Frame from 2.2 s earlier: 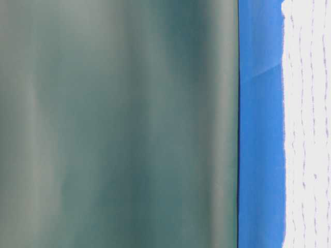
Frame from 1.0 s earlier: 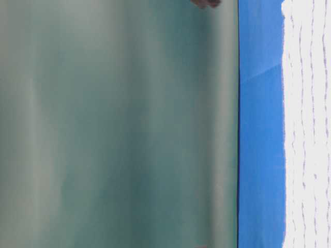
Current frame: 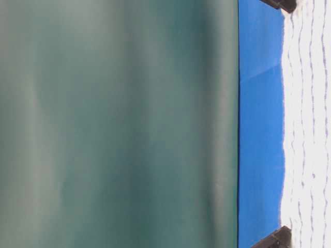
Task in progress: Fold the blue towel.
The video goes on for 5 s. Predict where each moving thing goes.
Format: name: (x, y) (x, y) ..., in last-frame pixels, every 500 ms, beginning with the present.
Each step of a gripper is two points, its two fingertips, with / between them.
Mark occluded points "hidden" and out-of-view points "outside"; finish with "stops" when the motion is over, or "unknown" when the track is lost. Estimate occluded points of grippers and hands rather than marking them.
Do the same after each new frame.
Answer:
white towel with blue stripes: (307, 124) (301, 123) (295, 123) (292, 122) (287, 119) (314, 121) (329, 124) (330, 52) (330, 52) (330, 52) (321, 62)
left gripper: (290, 230)/(285, 227) (277, 234)/(273, 231) (264, 238)/(260, 235) (267, 243)/(262, 240) outside outside outside outside outside outside outside
right gripper: (293, 9)/(289, 12) (274, 10)/(270, 13) (255, 11)/(251, 14) (254, 8)/(250, 11) outside outside outside outside outside outside outside

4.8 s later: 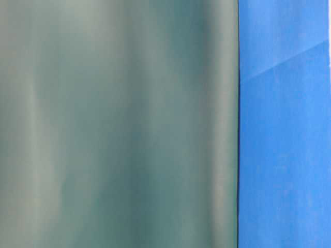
white towel with blue stripes: (330, 52) (310, 78) (289, 104) (272, 124) (266, 124) (255, 73) (255, 43) (271, 39) (281, 59) (290, 83) (299, 107)
left gripper: outside outside outside outside (208, 224)/(201, 220) (198, 95)/(187, 90) (204, 14)/(189, 10) (231, 2)/(213, 1) (262, 45)/(249, 39) (294, 100)/(287, 86) (326, 154)/(325, 133)
right gripper: outside outside outside outside (191, 7)/(186, 11) (183, 37)/(179, 41) (183, 59)/(179, 63) (195, 71)/(191, 76) (214, 93)/(209, 98) (233, 117)/(229, 121) (253, 141)/(249, 144)

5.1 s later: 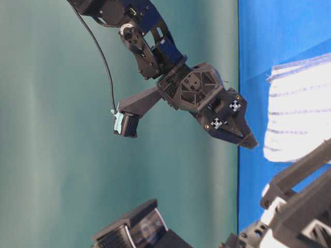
white towel with blue stripes: (300, 111) (300, 113) (301, 115) (301, 116) (301, 116) (301, 116) (299, 117) (292, 120) (285, 121) (283, 121) (287, 120)
left gripper: (330, 163)/(330, 141) (280, 170)/(276, 154) (229, 177)/(220, 168) (236, 169)/(227, 162) (258, 156)/(251, 151) (276, 145)/(271, 141) (277, 145)/(273, 142) (265, 146)/(260, 143) (250, 149)/(244, 146) (248, 153)/(241, 150) (266, 160)/(257, 155)
right gripper: (257, 145)/(252, 148) (235, 116)/(230, 119) (214, 87)/(208, 90) (232, 82)/(227, 85) (260, 83)/(256, 86) (283, 85)/(279, 89) (281, 88)/(277, 93) (265, 90)/(260, 94) (245, 92)/(240, 96) (250, 85)/(244, 89) (268, 73)/(261, 78)

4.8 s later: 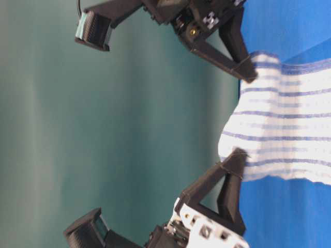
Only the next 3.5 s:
white towel with blue stripes: (282, 121) (296, 116) (315, 109) (325, 122) (326, 119) stops
left gripper: (246, 152)/(238, 149) (293, 169)/(285, 163) (330, 186)/(328, 179) (330, 207)/(330, 197) (324, 222)/(323, 208) (291, 246)/(285, 242) outside outside
right gripper: (256, 78)/(249, 82) (286, 65)/(277, 72) (316, 52)/(308, 60) (330, 48)/(330, 57) (316, 37)/(314, 46) (243, 14)/(234, 21) outside outside

